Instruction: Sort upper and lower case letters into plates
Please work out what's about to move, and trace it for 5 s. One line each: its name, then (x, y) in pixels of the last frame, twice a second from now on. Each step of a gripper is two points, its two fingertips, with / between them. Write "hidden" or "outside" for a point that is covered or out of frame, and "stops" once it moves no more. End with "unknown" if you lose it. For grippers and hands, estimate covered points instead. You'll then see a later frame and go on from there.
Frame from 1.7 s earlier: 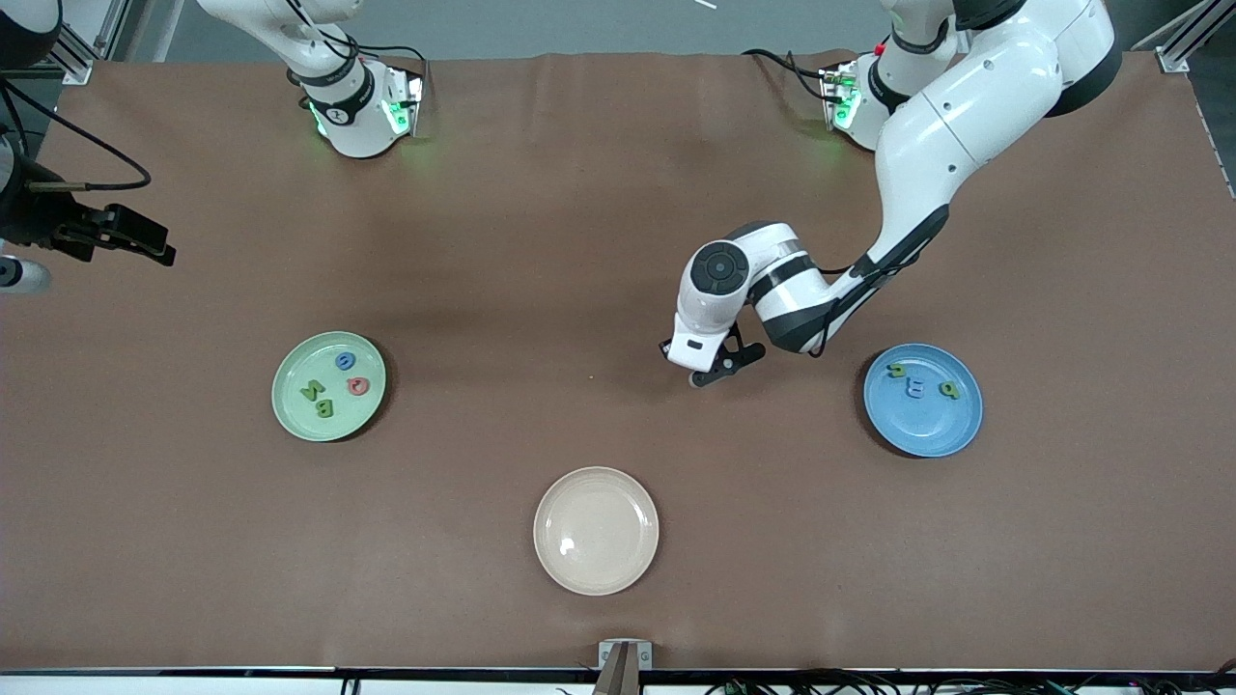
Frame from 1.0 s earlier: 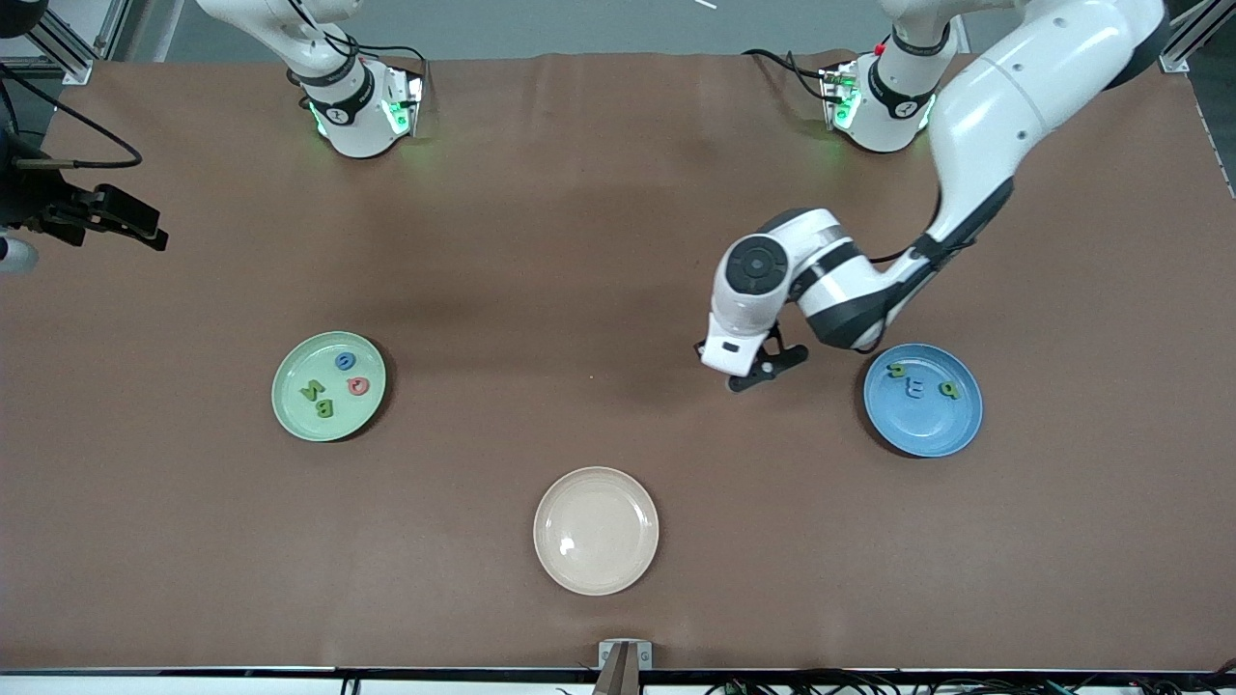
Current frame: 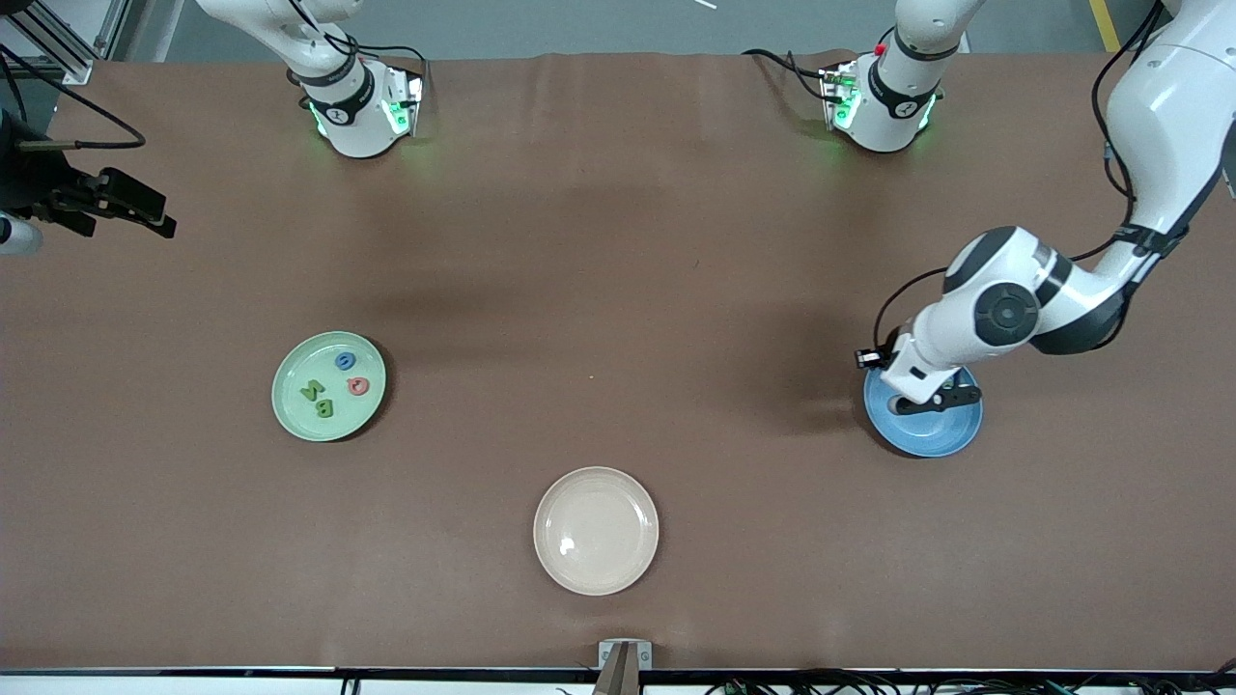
robot's left gripper: (870, 364)/(885, 362) (912, 381)/(927, 380) (932, 399)/(947, 399) (927, 406)/(942, 406) (924, 409)/(939, 409) (924, 411)/(938, 411) (913, 412)/(951, 413) (914, 409)/(968, 412) (939, 391)/(996, 396) (970, 347)/(1034, 348) (1016, 308)/(1085, 309)

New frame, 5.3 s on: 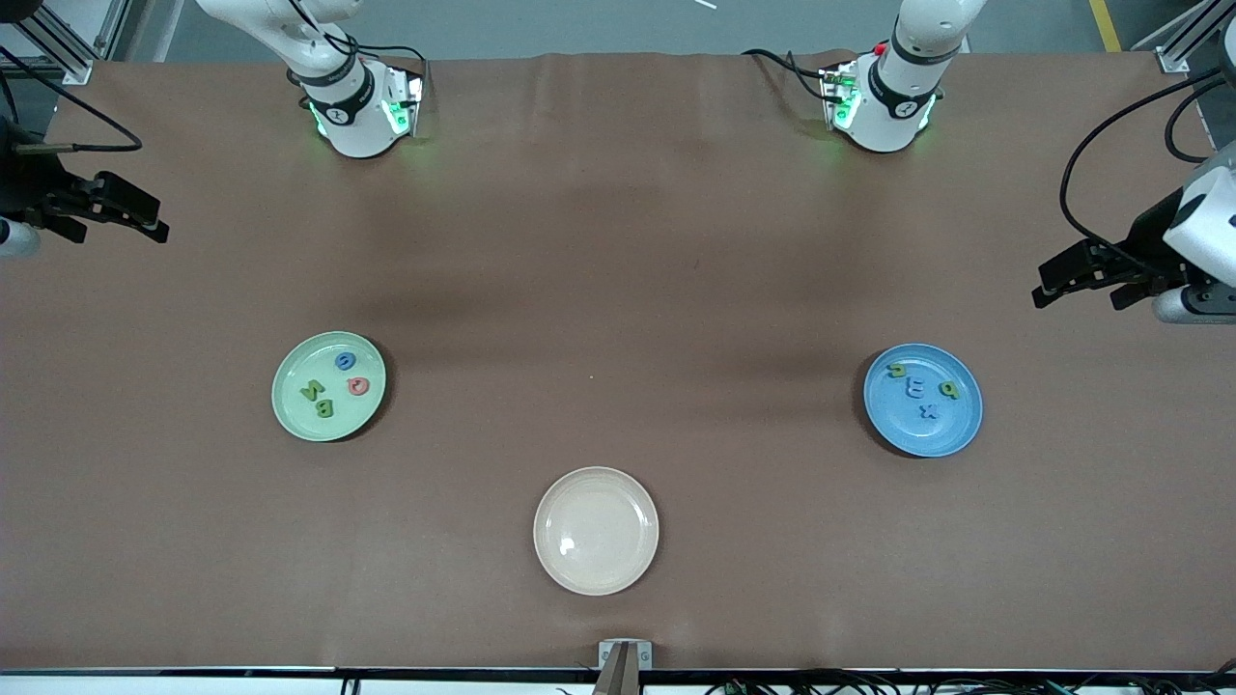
robot's left gripper: (1037, 303)/(1109, 304) (1045, 302)/(1118, 299) (1045, 300)/(1119, 297) (1054, 299)/(1130, 296) (1069, 302)/(1147, 299) (1070, 305)/(1147, 301) (1063, 309)/(1141, 306) (1046, 314)/(1127, 311) stops

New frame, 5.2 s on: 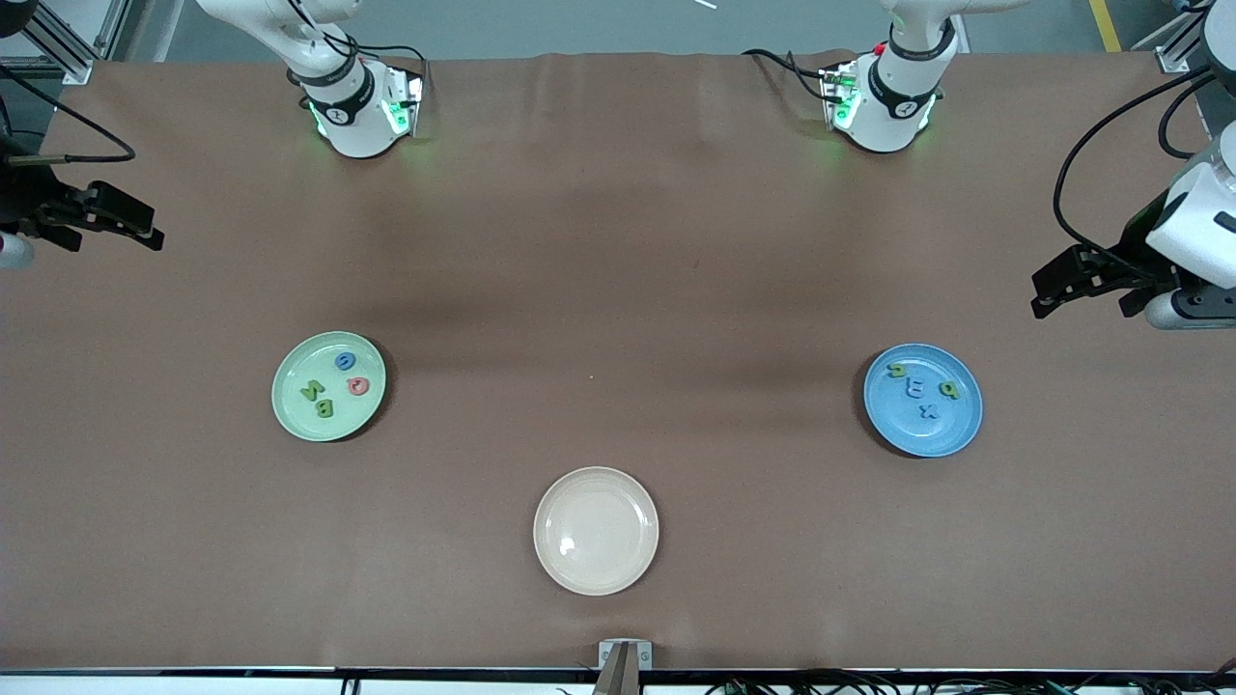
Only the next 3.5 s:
robot's left gripper: (1038, 313)/(1119, 311) (1045, 312)/(1128, 311) (1064, 310)/(1149, 309) (1103, 310)/(1191, 310) (1099, 313)/(1183, 308) (1096, 313)/(1181, 309) (1095, 313)/(1180, 309) (1080, 303)/(1164, 301)

